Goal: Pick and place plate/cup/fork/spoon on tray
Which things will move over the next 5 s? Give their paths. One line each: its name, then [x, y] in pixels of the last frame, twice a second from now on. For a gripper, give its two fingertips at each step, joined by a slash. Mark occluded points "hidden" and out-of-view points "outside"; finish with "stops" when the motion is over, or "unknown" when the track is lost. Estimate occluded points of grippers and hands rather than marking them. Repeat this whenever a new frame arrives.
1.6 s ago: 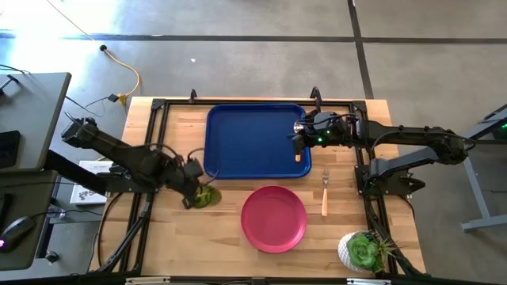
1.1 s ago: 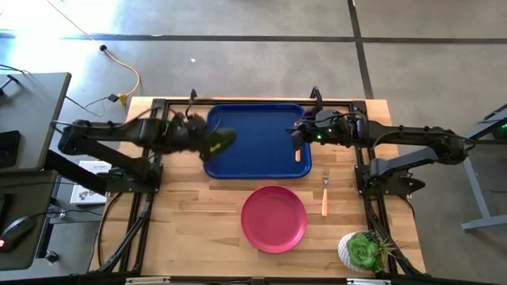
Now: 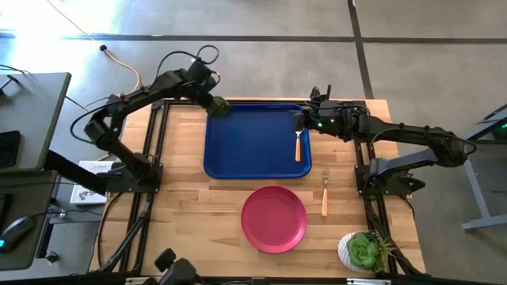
green cup: [218, 107] [217, 105] [216, 106] [216, 115] [217, 117] stops
robot's left gripper: [211, 102]/[212, 102] [212, 109]/[212, 109] [208, 99]/[208, 99] [210, 108]/[211, 108] [211, 108]/[212, 109] [211, 107]/[213, 109] [211, 96]/[214, 100] [209, 101]/[211, 105] [213, 108]/[216, 112] [222, 130]/[224, 134] [217, 144]/[220, 149]
robot's right gripper: [290, 112]/[290, 112] [291, 113]/[291, 113] [291, 113]/[291, 113] [291, 114]/[291, 114] [292, 114]/[292, 114] [292, 114]/[292, 114] [291, 115]/[291, 115] [298, 147]/[298, 147] [317, 172]/[317, 172] [329, 190]/[329, 190] [331, 200]/[331, 199]

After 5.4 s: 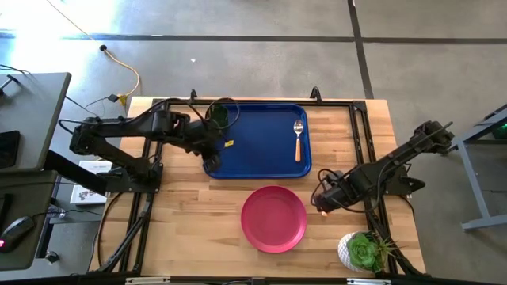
fork with wooden handle: [325, 192] [325, 192] [325, 192] [325, 192] [324, 191] [307, 171] [303, 136] [296, 138] [290, 139] stops
robot's left gripper: [218, 149]/[220, 154] [218, 150]/[220, 155] [218, 150]/[220, 155] [218, 148]/[220, 153] [218, 147]/[220, 152] [216, 133]/[218, 139] [211, 120]/[214, 124] [208, 113]/[211, 117] stops
robot's right gripper: [334, 205]/[335, 204] [324, 203]/[333, 203] [321, 194]/[330, 195] [324, 194]/[327, 194] [323, 192]/[324, 192] [310, 171]/[311, 172] [303, 136]/[304, 137] [293, 127]/[294, 127] [287, 141]/[288, 141] stops

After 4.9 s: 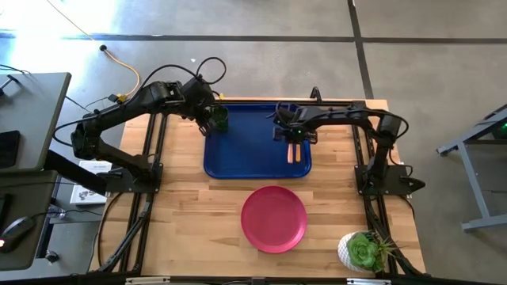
robot's left gripper: [207, 111]/[210, 115] [207, 111]/[210, 115] [207, 111]/[210, 115] [207, 111]/[210, 115] [207, 111]/[210, 116] [207, 111]/[210, 116] [207, 113]/[210, 118] [212, 135]/[214, 140] [215, 155]/[217, 160] [230, 168]/[233, 172] [238, 183]/[241, 187]
robot's right gripper: [289, 142]/[290, 142] [289, 142]/[291, 142] [289, 142]/[291, 142] [289, 142]/[291, 142] [288, 142]/[292, 142] [286, 142]/[292, 143] [282, 142]/[287, 142] [278, 177]/[283, 175] [289, 188]/[293, 184] [293, 188]/[295, 182] [296, 176]/[299, 171]

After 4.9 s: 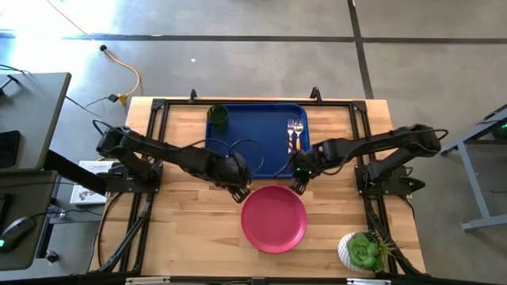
pink plate: [274, 219] [274, 219] [274, 219] [274, 219] [274, 221] [274, 222] [276, 211] [271, 189] [266, 167] [263, 152] [259, 143]
robot's left gripper: [236, 180]/[240, 184] [244, 190]/[248, 194] [250, 193]/[255, 199] [247, 194]/[253, 200] [249, 198]/[252, 200] [251, 201]/[251, 201] [255, 188]/[255, 188] [245, 161]/[245, 161] [240, 150]/[240, 150] [236, 144]/[237, 144] [232, 135]/[232, 135]
robot's right gripper: [295, 179]/[298, 174] [301, 166]/[304, 161] [301, 165]/[305, 160] [302, 165]/[305, 160] [302, 165]/[305, 160] [302, 165]/[306, 160] [302, 165]/[306, 160] [301, 164]/[305, 159] [302, 161]/[305, 157] [302, 159]/[305, 153] [303, 155]/[305, 149]

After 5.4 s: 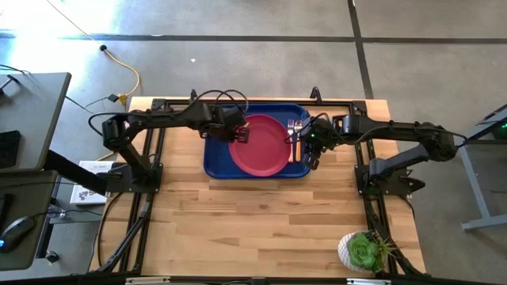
robot's left gripper: [232, 137]/[232, 137] [229, 142]/[229, 142] [230, 138]/[230, 138] [230, 137]/[230, 137] [229, 139]/[230, 139] [230, 136]/[231, 136] [229, 130]/[230, 131] [229, 151]/[229, 152] [218, 175]/[218, 175] [207, 177]/[207, 177] [202, 174]/[202, 174]
robot's right gripper: [303, 151]/[306, 146] [303, 151]/[306, 146] [303, 151]/[306, 146] [303, 151]/[306, 146] [303, 151]/[306, 146] [302, 152]/[306, 147] [290, 152]/[294, 148] [270, 160]/[271, 154] [264, 152]/[264, 145] [264, 139]/[264, 133] [304, 118]/[305, 111]

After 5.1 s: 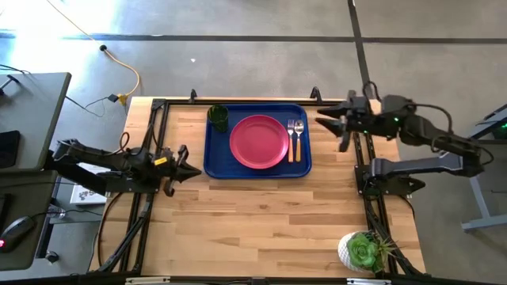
robot's right gripper: [314, 118]/[315, 111] [324, 135]/[324, 130] [327, 145]/[327, 140] [322, 154]/[322, 149] stops

